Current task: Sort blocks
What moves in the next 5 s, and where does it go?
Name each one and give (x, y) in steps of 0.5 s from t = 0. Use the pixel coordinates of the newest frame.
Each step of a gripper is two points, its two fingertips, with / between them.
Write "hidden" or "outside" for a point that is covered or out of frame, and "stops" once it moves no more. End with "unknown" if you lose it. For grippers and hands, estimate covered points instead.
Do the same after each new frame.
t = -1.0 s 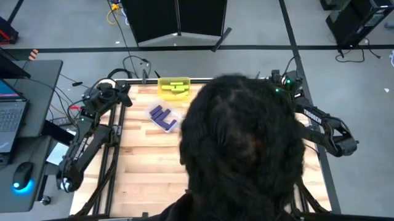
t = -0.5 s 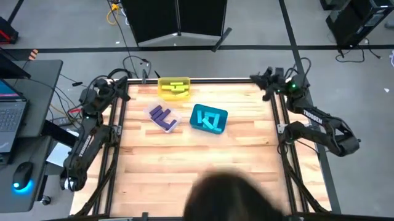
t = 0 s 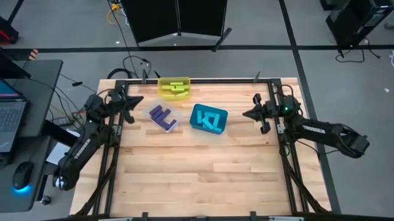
robot's left gripper: (143, 96)/(143, 96) (146, 106)/(146, 106) (148, 104)/(148, 104) (151, 109)/(152, 110) stops
robot's right gripper: (243, 113)/(243, 113) (245, 114)/(245, 114) (245, 121)/(245, 121) (243, 123)/(243, 123) (243, 127)/(243, 125) stops

